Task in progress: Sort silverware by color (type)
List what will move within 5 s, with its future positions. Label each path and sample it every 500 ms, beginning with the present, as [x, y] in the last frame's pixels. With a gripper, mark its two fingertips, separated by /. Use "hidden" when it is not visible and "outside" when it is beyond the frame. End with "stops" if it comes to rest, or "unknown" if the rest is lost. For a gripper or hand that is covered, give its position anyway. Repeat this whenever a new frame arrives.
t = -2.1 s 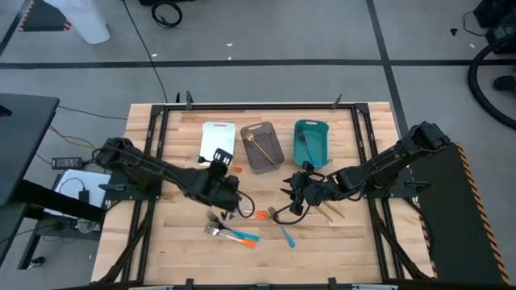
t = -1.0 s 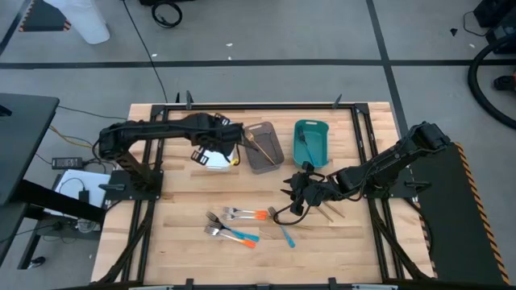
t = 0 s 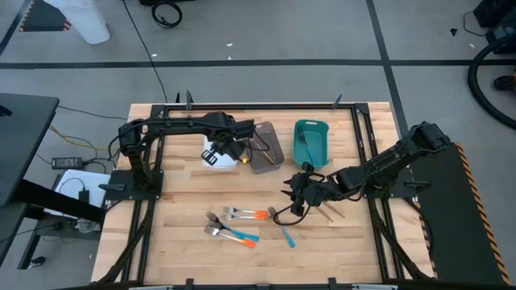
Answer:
robot's left gripper: [224, 147]/[223, 148] [226, 152]/[225, 153] [226, 156]/[225, 157] [226, 156]/[225, 157] [224, 146]/[218, 150] [226, 141]/[220, 145] [241, 165]/[238, 171] [248, 198]/[247, 206] [247, 205]/[246, 213] stops

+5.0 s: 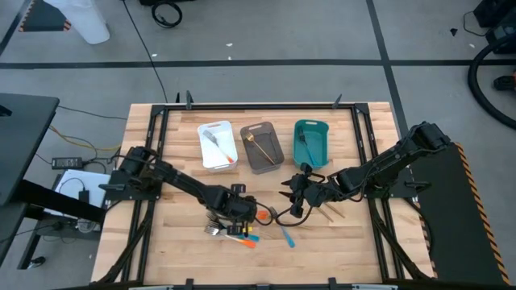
orange-handled fork: [245, 211] [245, 212] [240, 196] [234, 182] [227, 168] [221, 155] [217, 143] stops
robot's left gripper: [245, 208]/[245, 213] [244, 209]/[244, 210] [239, 194]/[239, 195] [238, 179]/[238, 179] [229, 165]/[229, 165] [229, 154]/[229, 155] [223, 142]/[223, 143] [215, 138]/[215, 138] [215, 141]/[215, 141] stops

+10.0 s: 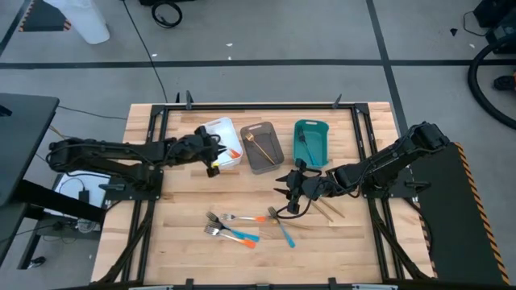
orange-handled fork: [219, 144] [220, 149] [218, 153] [217, 154] [217, 154] [217, 154] [217, 154] [218, 154] [228, 154] [223, 152] [222, 152]
orange-handled fork: [223, 144] [223, 149] [222, 154] [221, 154] [221, 154] [221, 154] [221, 154] [222, 154] [234, 154] [228, 153] [228, 152]
white tray: [221, 143] [220, 148] [218, 151] [218, 151] [218, 151] [218, 151] [218, 151] [218, 151] [229, 151] [223, 151] [222, 150]
robot's left gripper: [226, 148]/[227, 150] [224, 161]/[225, 168] [223, 160]/[224, 167] [230, 165]/[232, 172] [219, 170]/[220, 177] [210, 172]/[210, 179] [213, 172]/[212, 179] [223, 171]/[222, 176] [223, 173]/[223, 174] stops

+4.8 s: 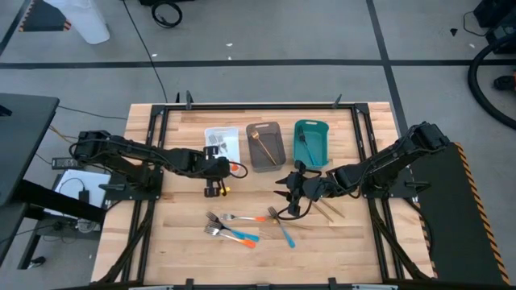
robot's left gripper: [222, 172]/[222, 173] [223, 165]/[224, 170] [229, 173]/[229, 180] [230, 188]/[230, 196] [236, 197]/[236, 205] [242, 195]/[242, 203] [244, 184]/[245, 192] stops
robot's right gripper: [274, 192]/[276, 183] [274, 192]/[276, 183] [274, 192]/[276, 183] [274, 193]/[276, 184] [277, 206]/[278, 198] [284, 214]/[286, 207] [285, 228]/[288, 220] [280, 237]/[284, 230] [280, 233]/[284, 226] [281, 229]/[282, 228] [283, 223]/[283, 222]

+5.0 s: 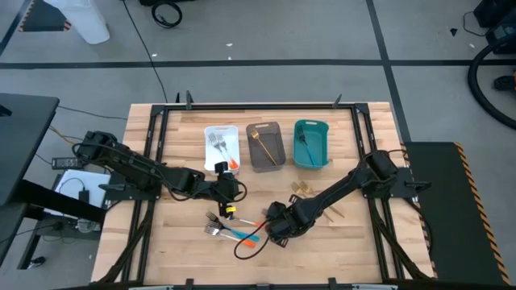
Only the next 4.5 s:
blue-handled fork: [280, 222] [286, 202] hidden hidden hidden [310, 147] stops
robot's right gripper: [283, 223]/[283, 222] [287, 202]/[288, 201] [300, 168]/[300, 167] [312, 147]/[313, 146] [311, 137]/[312, 137] [310, 141]/[311, 141] [310, 143]/[311, 143] [307, 143]/[310, 141] [302, 142]/[306, 139] [298, 163]/[301, 160]

